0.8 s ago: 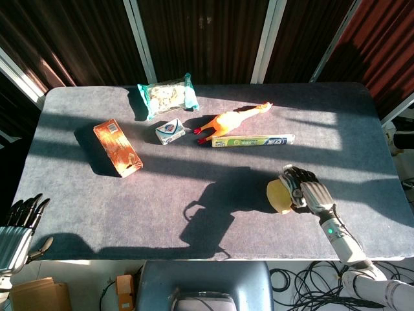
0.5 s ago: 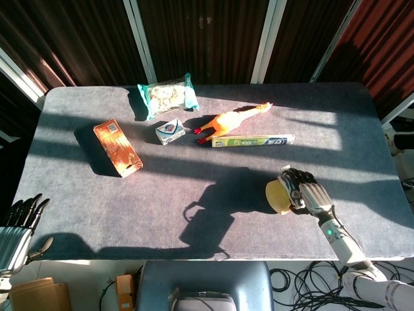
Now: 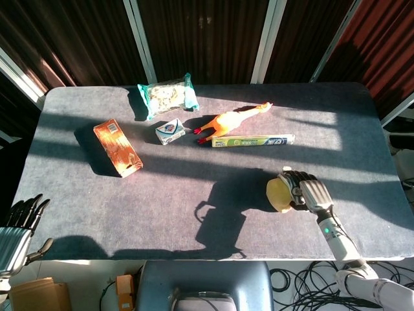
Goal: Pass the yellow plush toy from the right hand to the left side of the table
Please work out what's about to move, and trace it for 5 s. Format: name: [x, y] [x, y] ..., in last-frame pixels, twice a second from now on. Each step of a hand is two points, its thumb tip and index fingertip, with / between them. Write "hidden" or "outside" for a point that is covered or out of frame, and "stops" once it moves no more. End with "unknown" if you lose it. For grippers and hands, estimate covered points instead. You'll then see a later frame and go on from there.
yellow plush toy: [291, 192] [253, 189] [219, 193] [201, 202] [200, 204] [199, 205] [199, 205] [199, 205] [199, 205] [199, 203] [179, 197]
left robot hand: [52, 238]/[49, 200] [51, 239]/[49, 200] [48, 239]/[46, 199] [46, 238]/[43, 199] [48, 238]/[46, 199] [59, 235]/[60, 197] [99, 229]/[109, 193] [151, 227]/[167, 193] [180, 225]/[196, 191] [183, 221]/[194, 188] [164, 216]/[172, 187]
right robot hand: [290, 203]/[283, 173] [256, 202]/[249, 173] [224, 206]/[216, 178] [208, 213]/[198, 183] [226, 216]/[217, 176] [277, 217]/[272, 174] [323, 219]/[326, 174] [333, 218]/[340, 172] [337, 217]/[344, 171] [337, 218]/[345, 172] [336, 220]/[342, 174]

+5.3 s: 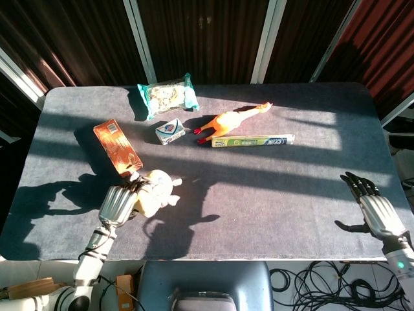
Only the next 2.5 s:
yellow plush toy: [153, 192] [116, 200] [106, 207] [105, 210] stops
left robot hand: [138, 213]/[149, 183] [104, 220]/[111, 190] [93, 223]/[98, 188] [79, 225]/[80, 186] [55, 234]/[53, 195] [43, 241]/[41, 201]
right robot hand: [335, 222]/[340, 176] [330, 227]/[332, 182] [329, 228]/[331, 183] [329, 230]/[330, 185] [329, 234]/[330, 188] [331, 236]/[331, 190]

